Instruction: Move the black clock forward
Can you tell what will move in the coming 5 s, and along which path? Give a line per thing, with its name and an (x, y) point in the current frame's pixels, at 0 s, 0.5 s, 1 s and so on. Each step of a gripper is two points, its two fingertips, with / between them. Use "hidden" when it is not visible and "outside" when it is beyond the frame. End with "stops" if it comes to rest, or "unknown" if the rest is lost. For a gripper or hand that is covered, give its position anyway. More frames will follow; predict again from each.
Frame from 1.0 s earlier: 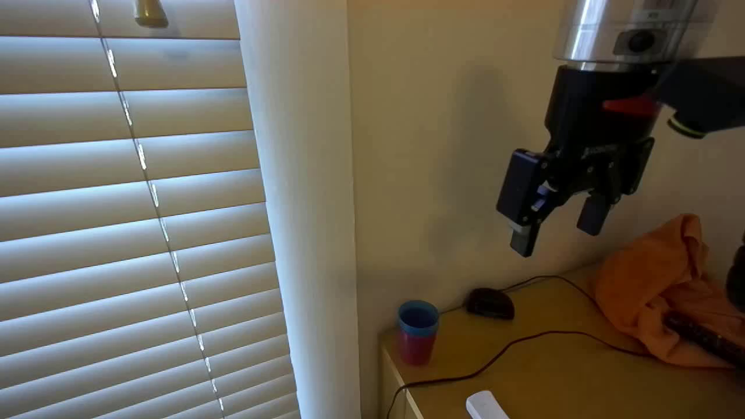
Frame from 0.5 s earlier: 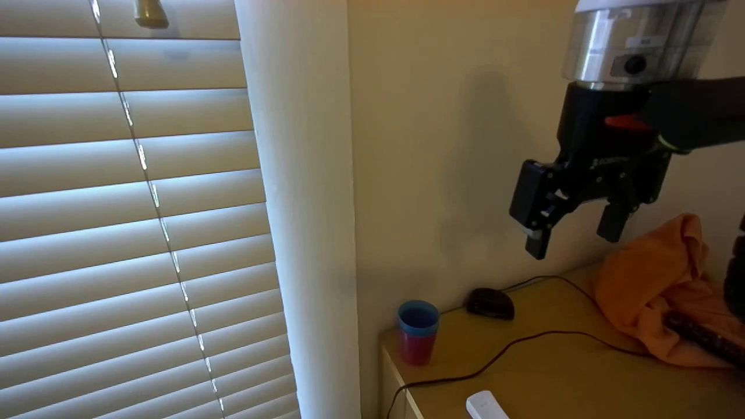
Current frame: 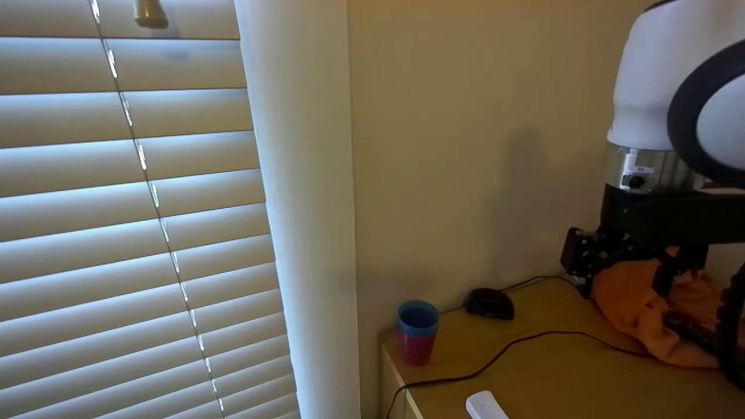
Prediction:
gripper: (656, 290)/(586, 294) (655, 293)/(587, 295) (598, 253)/(553, 258) (576, 257)/(535, 262) (548, 272)/(516, 279) (535, 277)/(510, 289) (508, 276)/(493, 296) (511, 281)/(497, 302) (515, 288)/(502, 309) (498, 279)/(488, 300) (486, 293)/(479, 310)

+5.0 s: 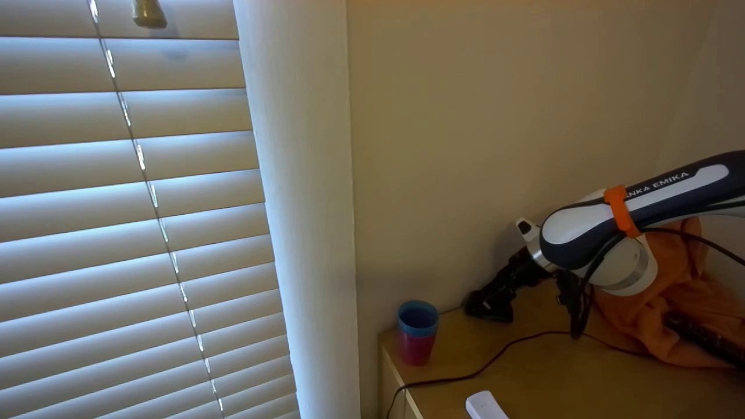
black digital clock: (488, 306) (490, 306) (503, 301) (531, 321) (571, 336) (646, 352) (683, 363) (673, 375) (690, 384) (704, 389) (712, 391)
gripper: (486, 293)/(479, 310) (488, 296)/(482, 310) (500, 290)/(492, 305) (537, 308)/(519, 324) (561, 315)/(539, 329) (668, 345)/(635, 352) (698, 354)/(660, 357) (675, 354)/(648, 368) (687, 362)/(657, 374) (726, 381)/(691, 388) (741, 371)/(691, 374)

